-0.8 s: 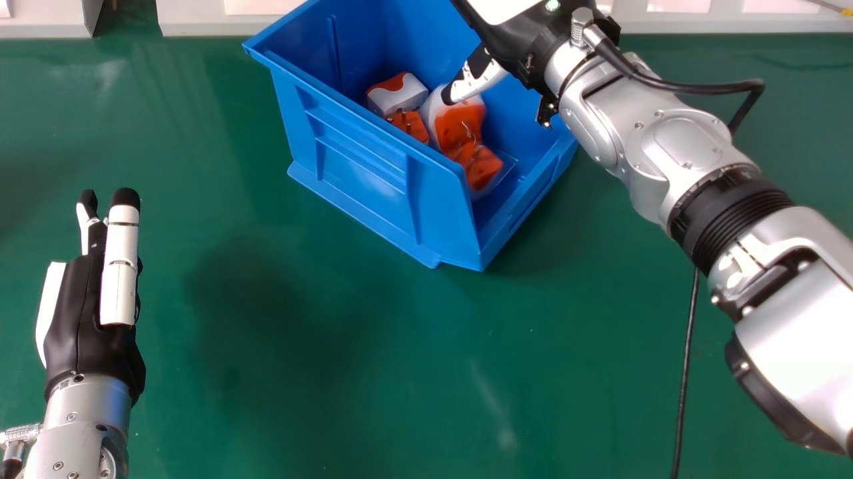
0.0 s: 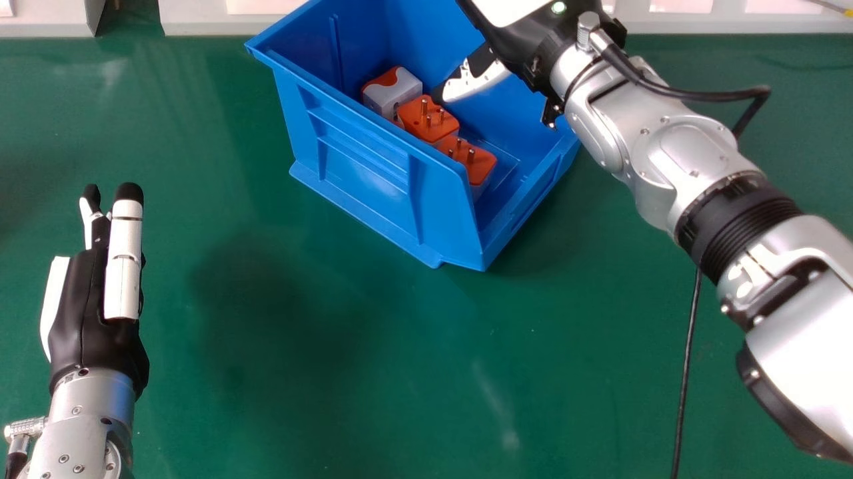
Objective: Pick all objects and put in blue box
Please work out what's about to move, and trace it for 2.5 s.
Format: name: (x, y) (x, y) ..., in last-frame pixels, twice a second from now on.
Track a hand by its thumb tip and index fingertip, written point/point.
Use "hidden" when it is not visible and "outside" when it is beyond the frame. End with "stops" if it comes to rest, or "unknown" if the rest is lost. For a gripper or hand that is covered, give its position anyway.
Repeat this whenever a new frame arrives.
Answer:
right robot hand: (437, 94)/(433, 0) (456, 106)/(484, 0) (474, 118)/(536, 0) (508, 149)/(592, 31) (565, 209)/(657, 108) (610, 257)/(709, 170)

